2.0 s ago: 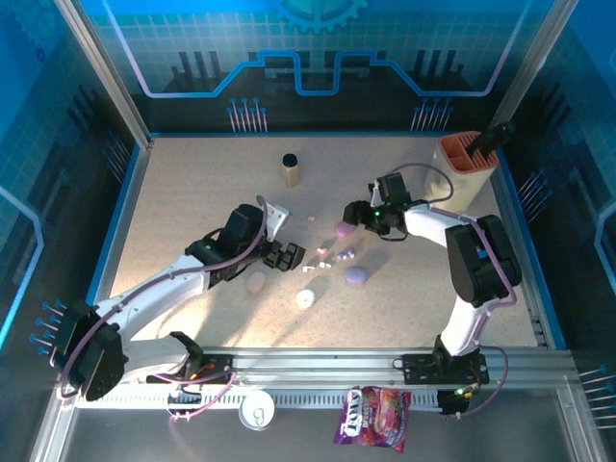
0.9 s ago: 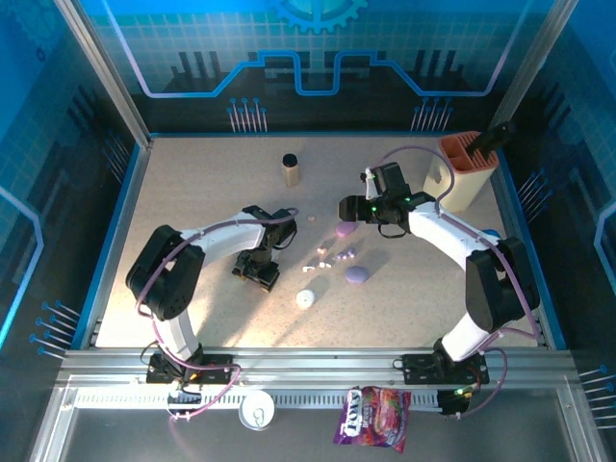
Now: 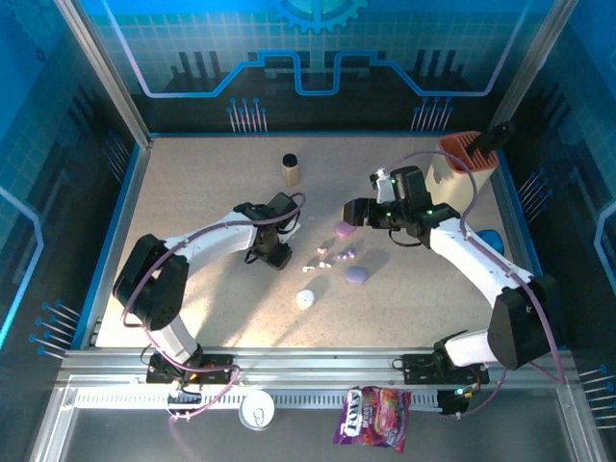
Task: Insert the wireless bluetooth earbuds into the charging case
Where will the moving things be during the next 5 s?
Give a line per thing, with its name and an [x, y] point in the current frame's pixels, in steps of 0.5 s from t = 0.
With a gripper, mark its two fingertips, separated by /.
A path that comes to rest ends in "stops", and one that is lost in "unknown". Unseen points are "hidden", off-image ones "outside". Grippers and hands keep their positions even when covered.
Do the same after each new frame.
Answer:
pink charging case: hidden [315, 242] [323, 239] [323, 231] [320, 213] [320, 206] [319, 205] [318, 205] [318, 206] [321, 212] [319, 225]
robot's left gripper: [270, 256]/[280, 262] [310, 240]/[315, 250] [320, 237]/[325, 248] [318, 237]/[325, 255] [303, 214]/[320, 244] [316, 203]/[326, 230] [322, 199]/[329, 220] [322, 200]/[328, 219] [324, 202]/[328, 215] [326, 208]/[329, 221] [324, 224]/[325, 236]
robot's right gripper: [345, 213]/[364, 214] [331, 235]/[346, 235] [322, 241]/[334, 242] [324, 240]/[328, 241] [327, 212]/[328, 215] [328, 204]/[327, 208] [327, 205]/[326, 208] [327, 205]/[325, 209] [326, 205]/[325, 209] [337, 201]/[334, 212] [342, 231]/[350, 217]

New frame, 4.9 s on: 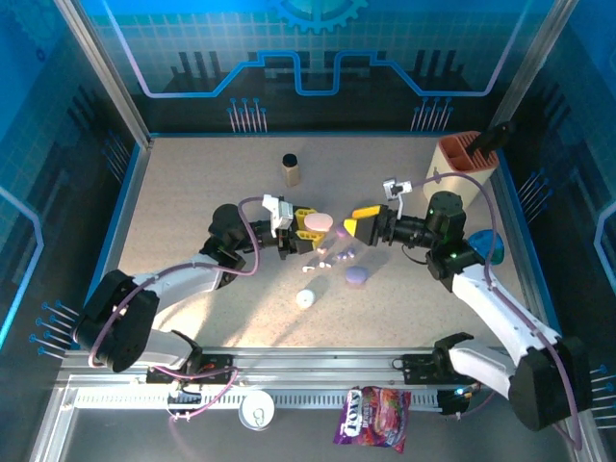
pink charging case: [319, 223] [320, 230] [314, 229] [309, 228] [305, 227] stops
robot's left gripper: [324, 221]/[325, 233] [324, 229]/[325, 241] [323, 233]/[324, 245] [320, 236]/[320, 249] [310, 227]/[311, 240] [309, 232]/[309, 244] [307, 236]/[308, 248] [307, 230]/[308, 250] [306, 228]/[308, 248] stops
robot's right gripper: [347, 222]/[354, 215] [325, 245]/[340, 218] [329, 229]/[346, 208] [334, 222]/[350, 203] [330, 225]/[346, 206] [310, 218]/[322, 202] [303, 223]/[305, 219] [305, 220]/[306, 219] stops

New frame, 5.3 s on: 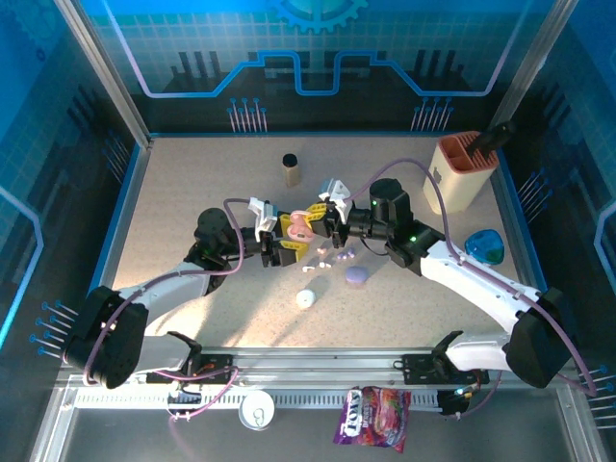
pink charging case: [300, 228] [300, 227] [294, 218] [291, 215] [290, 215] [290, 216] [290, 218] [290, 219] [290, 219] [289, 218] [287, 211]
robot's left gripper: [307, 227]/[309, 246] [307, 230]/[308, 242] [300, 221]/[302, 232] [296, 217]/[299, 228] [295, 217]/[298, 228] [295, 218]/[298, 229] [295, 221]/[298, 231] [294, 222]/[298, 233] [294, 223]/[298, 233] [294, 222]/[297, 232] [289, 211]/[296, 221]
robot's right gripper: [305, 217]/[306, 216] [305, 217]/[306, 215] [329, 215]/[343, 197] [334, 234]/[344, 235] [319, 258]/[329, 261] [317, 248]/[328, 252] [314, 240]/[323, 244] [313, 243]/[323, 246] [314, 244]/[321, 246] [319, 244]/[323, 245] [339, 228]/[342, 228]

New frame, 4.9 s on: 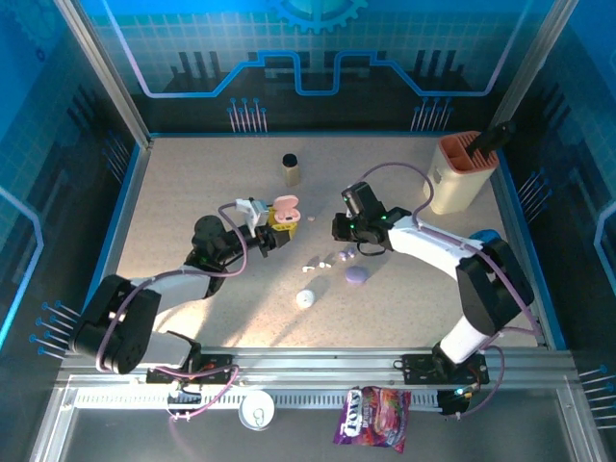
pink earbud: hidden hidden hidden hidden hidden hidden [294, 214] [287, 216] [279, 220] stops
robot's right gripper: [337, 229]/[341, 229] [328, 208]/[331, 207] [301, 210]/[304, 209] [297, 213]/[300, 213] [295, 213]/[299, 213] [294, 213]/[299, 213] [304, 209]/[313, 208] [320, 204]/[328, 204] [312, 213]/[320, 213] [313, 216]/[315, 216] [311, 217]/[315, 217]

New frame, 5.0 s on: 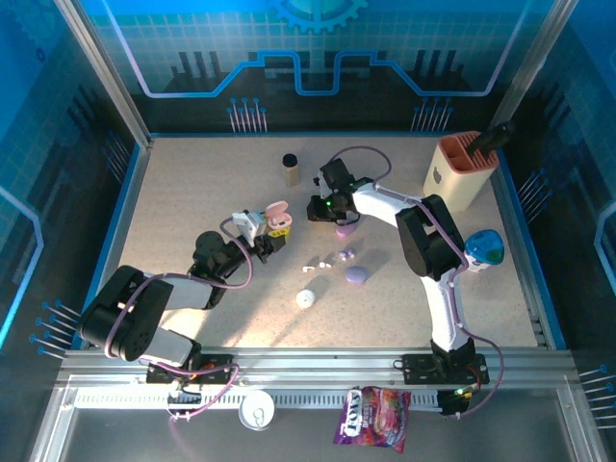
pink earbud: hidden hidden hidden [310, 214] [309, 215] [309, 215] [315, 214] [316, 215] [298, 220] [291, 225] [290, 228]
robot's right gripper: [311, 217]/[315, 217] [308, 217]/[316, 218] [308, 216]/[315, 217] [308, 209]/[317, 210] [308, 210]/[315, 211] [308, 211]/[313, 212] [313, 214]/[317, 214] [323, 209]/[326, 207] [302, 221]/[305, 217] [294, 223]/[297, 219] [292, 224]/[294, 220]

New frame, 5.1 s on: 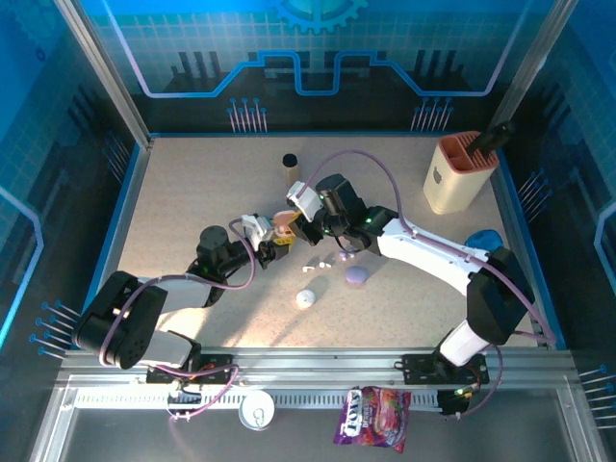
pink charging case: [285, 224] [285, 225] [286, 226] [285, 223] [287, 218] [289, 218] [293, 218] [311, 221] [307, 225] stops
robot's left gripper: [287, 226]/[294, 236] [287, 226]/[294, 236] [289, 226]/[295, 237] [288, 223]/[294, 233] [289, 215]/[296, 225] [294, 214]/[299, 225] [292, 211]/[301, 228] [287, 218]/[302, 247] [285, 226]/[301, 254] [268, 214]/[292, 230] [251, 212]/[276, 216]
robot's right gripper: [291, 224]/[294, 220] [288, 223]/[295, 215] [281, 204]/[290, 197] [286, 214]/[299, 204] [301, 214]/[313, 218] [290, 214]/[295, 219] [294, 216]/[296, 219] [316, 221]/[320, 223] [307, 221]/[313, 224] [306, 214]/[325, 214] [300, 280]/[326, 269]

